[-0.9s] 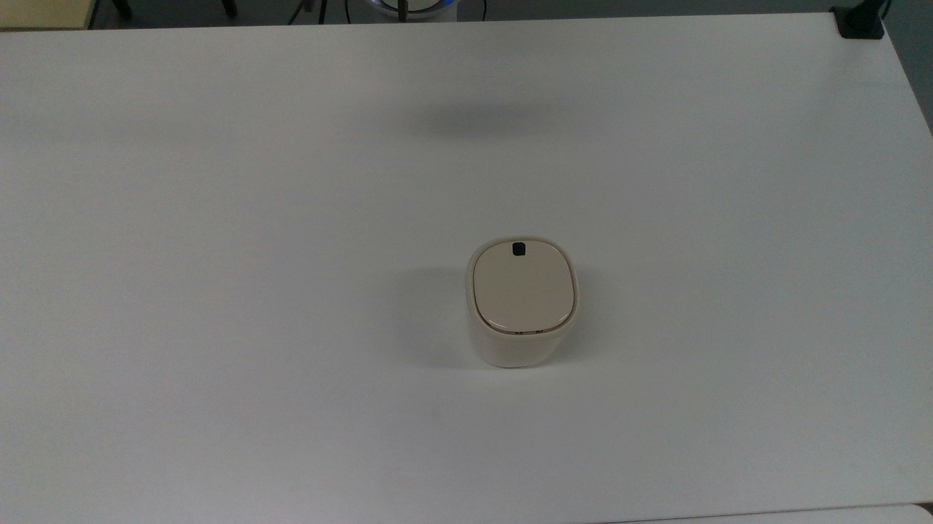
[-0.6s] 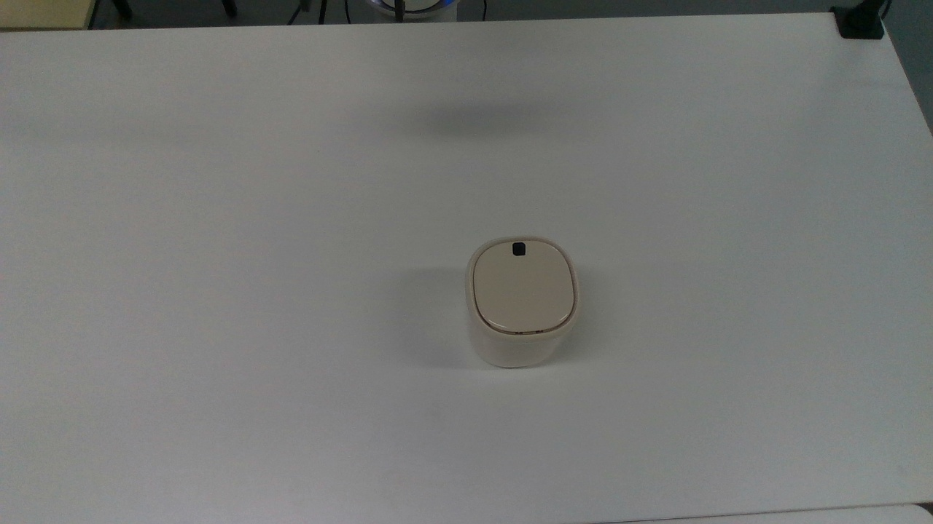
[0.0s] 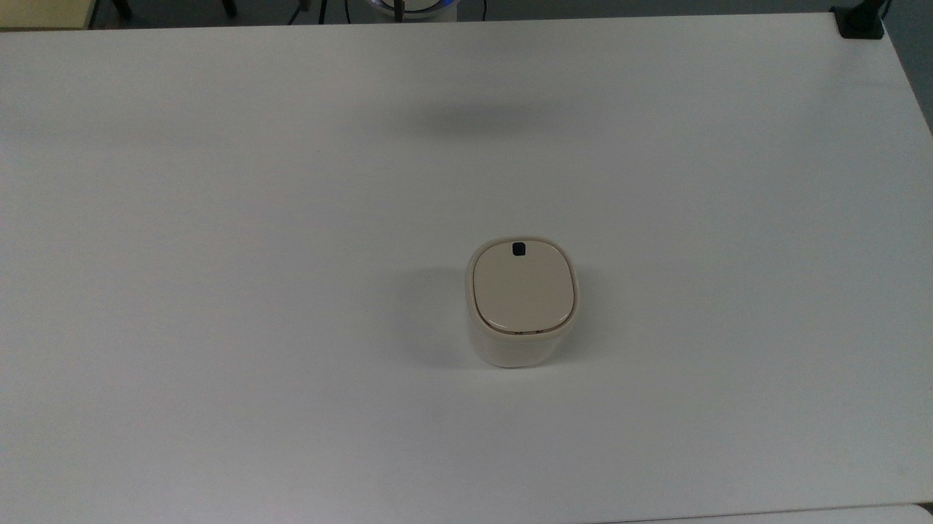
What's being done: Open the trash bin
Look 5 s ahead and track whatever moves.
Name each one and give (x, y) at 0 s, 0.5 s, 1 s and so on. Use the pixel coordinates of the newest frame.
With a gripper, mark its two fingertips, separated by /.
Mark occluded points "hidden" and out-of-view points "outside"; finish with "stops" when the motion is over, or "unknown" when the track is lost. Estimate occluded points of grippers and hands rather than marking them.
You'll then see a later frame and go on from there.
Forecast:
gripper: (313, 17)/(395, 24) (312, 19)/(396, 22) (307, 8)/outside (318, 3)/outside (344, 58)/(388, 54) (406, 138)/(407, 138) (462, 187)/(463, 187) (510, 230)/(511, 230) (527, 268)/(527, 268) (533, 270)/(534, 270) (536, 268)/(536, 268)

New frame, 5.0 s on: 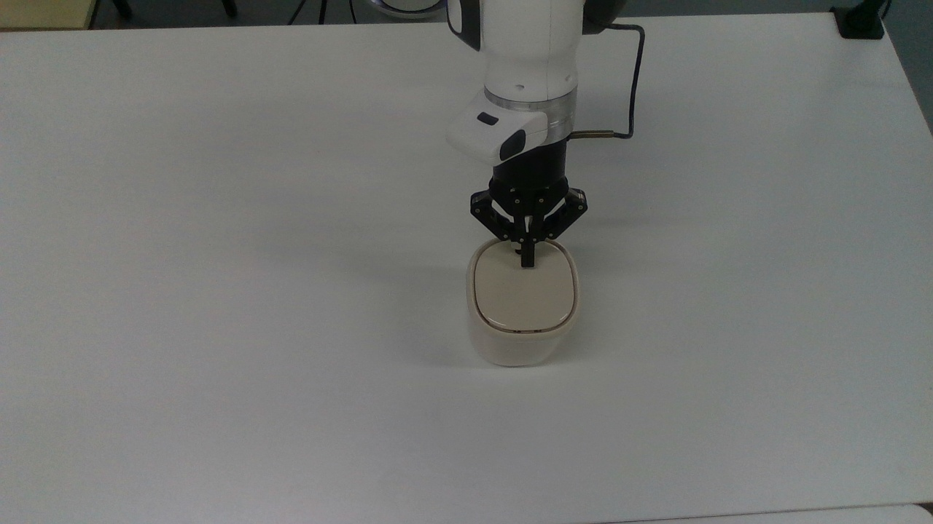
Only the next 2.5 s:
gripper: (536, 268)/(536, 268) (520, 208)/(520, 208) (429, 62)/(430, 63) (363, 18)/(364, 18) (338, 30)/(369, 32) (307, 17)/(387, 22)

